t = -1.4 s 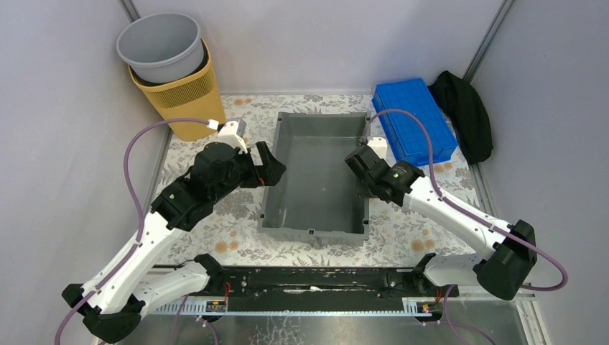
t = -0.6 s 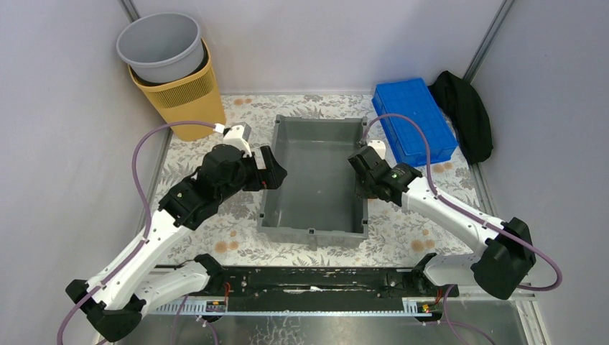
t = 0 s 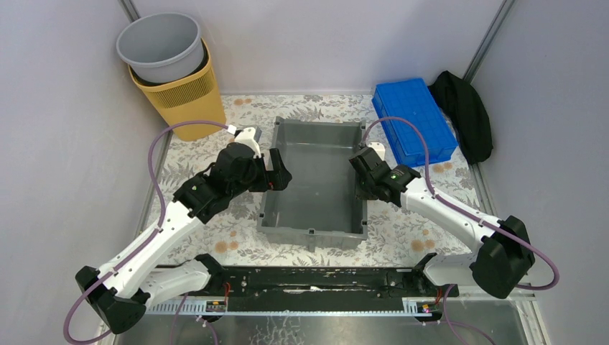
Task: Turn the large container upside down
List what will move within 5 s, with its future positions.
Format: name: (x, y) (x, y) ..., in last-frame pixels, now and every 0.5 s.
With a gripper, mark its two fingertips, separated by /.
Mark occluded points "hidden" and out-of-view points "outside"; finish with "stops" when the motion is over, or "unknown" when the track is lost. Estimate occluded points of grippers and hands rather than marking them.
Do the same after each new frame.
large grey plastic crate: (314, 183) (313, 183) (312, 183) (311, 183) (311, 183) (311, 183) (311, 183) (313, 182) (318, 178) (324, 176) (318, 171)
robot's left gripper: (264, 177)/(291, 176) (264, 177)/(292, 176) (265, 176)/(292, 176) (257, 184)/(284, 181) (254, 186)/(281, 183) (242, 179)/(269, 173) (232, 175)/(258, 169) (235, 180)/(260, 176) (235, 182)/(260, 178) (234, 182)/(259, 179) (227, 176)/(253, 172)
robot's right gripper: (357, 192)/(362, 192) (355, 192)/(360, 192) (355, 192)/(360, 192) (354, 192)/(359, 192) (346, 188)/(366, 188) (349, 177)/(377, 178) (291, 169)/(317, 168) (258, 173)/(284, 173) (261, 176)/(280, 175) (271, 176)/(277, 175) (284, 148)/(289, 149)

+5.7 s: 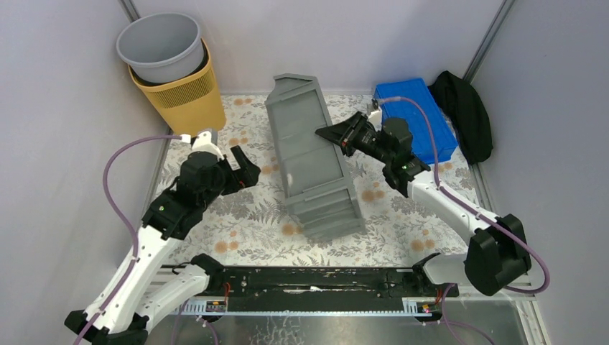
large grey plastic crate: (313, 159) (310, 160) (312, 161) (313, 162) (313, 162) (313, 162) (314, 162) (317, 163) (312, 160) (295, 142) (267, 126)
robot's left gripper: (231, 176)/(259, 169) (250, 169)/(275, 161) (251, 168)/(275, 160) (249, 168)/(274, 160) (251, 169)/(276, 162) (253, 172)/(278, 167) (252, 172)/(277, 166) (250, 171)/(276, 166) (249, 169)/(274, 162) (241, 151)/(266, 143) (212, 144)/(238, 131)
robot's right gripper: (316, 131)/(317, 134) (321, 132)/(320, 136) (326, 134)/(333, 147) (330, 150)/(343, 161) (326, 157)/(340, 166) (314, 156)/(320, 164) (316, 157)/(317, 160) (318, 158)/(318, 160) (319, 150)/(318, 153) (306, 127)/(305, 130) (277, 109)/(275, 111)

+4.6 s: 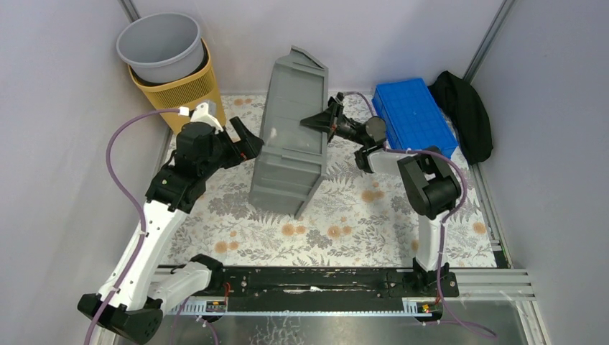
large grey plastic crate: (290, 135) (258, 122) (256, 121) (262, 127) (264, 128) (263, 129) (264, 130) (269, 131) stops
robot's left gripper: (237, 151)/(263, 141) (204, 140)/(230, 126) (208, 139)/(232, 125) (215, 143)/(238, 130) (218, 144)/(240, 131) (219, 146)/(241, 133) stops
robot's right gripper: (301, 120)/(299, 123) (270, 107)/(268, 110) (271, 111)/(269, 114) (286, 121)/(281, 130) (287, 126)/(284, 136) (286, 129)/(284, 139) (289, 132)/(287, 142) (295, 135)/(293, 145) (296, 135)/(296, 146) (299, 143)/(301, 154) (302, 152)/(303, 161)

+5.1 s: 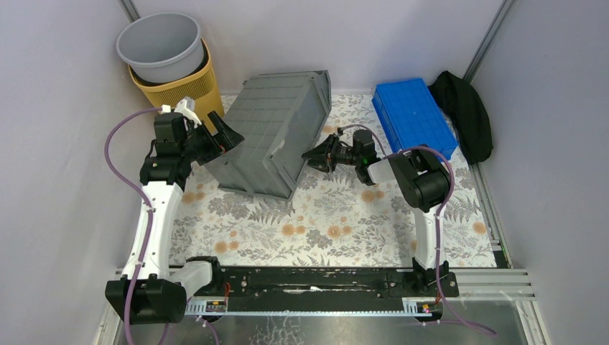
large grey plastic crate: (270, 134) (269, 133) (270, 134) (273, 136) (276, 138) (285, 141) (295, 144) (305, 148) (308, 149) (314, 150) (321, 151)
robot's left gripper: (222, 149)/(243, 136) (222, 149)/(243, 136) (222, 149)/(243, 136) (222, 151)/(244, 139) (223, 153)/(244, 141) (218, 157)/(240, 144) (215, 163)/(237, 149) (227, 164)/(248, 152) (245, 164)/(267, 155) (257, 166)/(279, 157) (264, 167)/(286, 159)
robot's right gripper: (302, 155)/(303, 162) (303, 156)/(303, 160) (304, 157)/(304, 161) (308, 162)/(308, 166) (310, 163)/(310, 167) (314, 168)/(314, 171) (325, 170)/(325, 173) (345, 175)/(345, 178) (351, 169)/(349, 179) (355, 176)/(355, 189) (365, 157)/(373, 169)

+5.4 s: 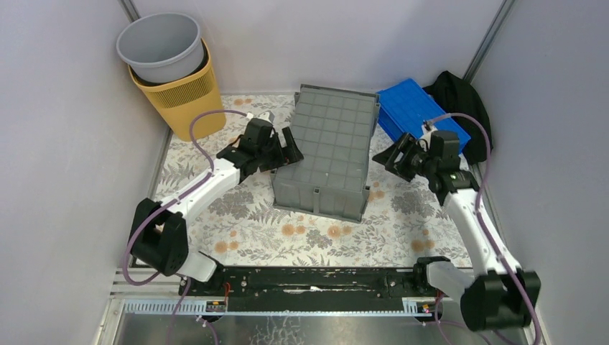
large grey plastic crate: (326, 152) (350, 142) (360, 135) (357, 133) (355, 130) (352, 128) stops
robot's left gripper: (281, 163)/(304, 156) (308, 151)/(330, 145) (317, 142)/(339, 136) (306, 133)/(329, 127) (283, 125)/(307, 118) (278, 136)/(302, 130) (264, 142)/(290, 136) (221, 77)/(243, 56) (191, 94)/(198, 63) (180, 87)/(176, 59) (176, 91)/(166, 64)
robot's right gripper: (375, 157)/(386, 167) (378, 191)/(390, 199) (377, 186)/(390, 196) (377, 163)/(389, 174) (381, 144)/(400, 158) (382, 176)/(402, 187) (375, 184)/(394, 196) (363, 192)/(381, 201) (361, 199)/(378, 207) (359, 199)/(376, 207) (357, 201)/(373, 209)

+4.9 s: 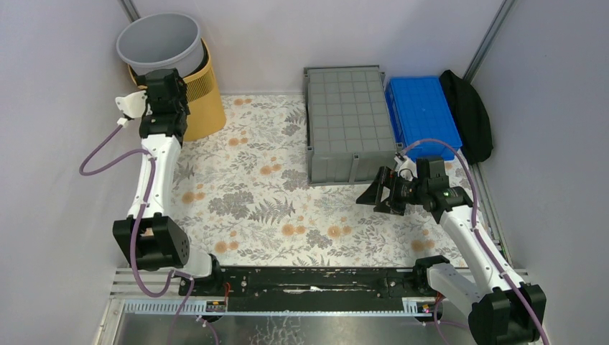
robot's left gripper: (176, 95)/(167, 68) (188, 58)/(187, 28) (202, 91)/(202, 68) (187, 104)/(192, 79) (182, 134)/(197, 111) (213, 98)/(239, 87) (190, 52)/(224, 48) (152, 62)/(185, 54) (157, 61)/(190, 54) (161, 77)/(193, 69) (167, 80)/(196, 72)
robot's right gripper: (357, 201)/(373, 209) (356, 201)/(372, 209) (356, 203)/(371, 211) (354, 204)/(370, 212) (313, 135)/(329, 142) (288, 95)/(304, 101) (303, 141)/(318, 148) (300, 146)/(313, 151) (298, 147)/(310, 152) stops

